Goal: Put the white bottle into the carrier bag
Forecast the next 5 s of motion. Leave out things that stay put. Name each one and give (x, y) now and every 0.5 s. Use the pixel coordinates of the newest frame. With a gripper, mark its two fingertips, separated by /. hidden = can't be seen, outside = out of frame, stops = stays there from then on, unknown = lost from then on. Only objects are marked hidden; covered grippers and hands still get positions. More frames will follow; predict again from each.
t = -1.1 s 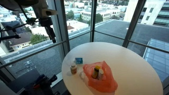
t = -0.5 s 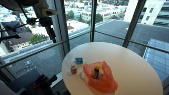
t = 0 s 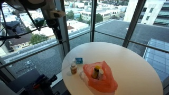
white bottle with orange label: (73, 69) (73, 69) (73, 69) (73, 69) (73, 69) (74, 69) (74, 68) (76, 63) (81, 59) (84, 58) (86, 59)
gripper: (61, 44)/(58, 39) (68, 51)/(64, 45) (70, 61)/(68, 53) (72, 67)/(69, 59) (75, 68)/(72, 61) (75, 67)/(72, 61) (74, 67)/(72, 64) (76, 62)/(75, 59) (81, 58)/(79, 55) (85, 57)/(84, 54) (85, 57)/(84, 54)

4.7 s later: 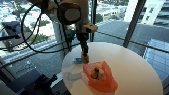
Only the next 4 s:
white bottle with orange label: (85, 58) (87, 60) (90, 62) (92, 66) (92, 70) (92, 73) stops
dark bottle with yellow cap: (96, 72) (96, 72) (96, 72) (98, 72) (99, 72) (101, 72) stops
gripper: (85, 56)/(84, 53) (87, 58)/(86, 55) (91, 61)/(90, 58) (92, 66)/(91, 62) (93, 71)/(92, 66) (92, 71)/(90, 62) (88, 65)/(86, 57) (85, 56)/(81, 50) (81, 46)/(76, 40)

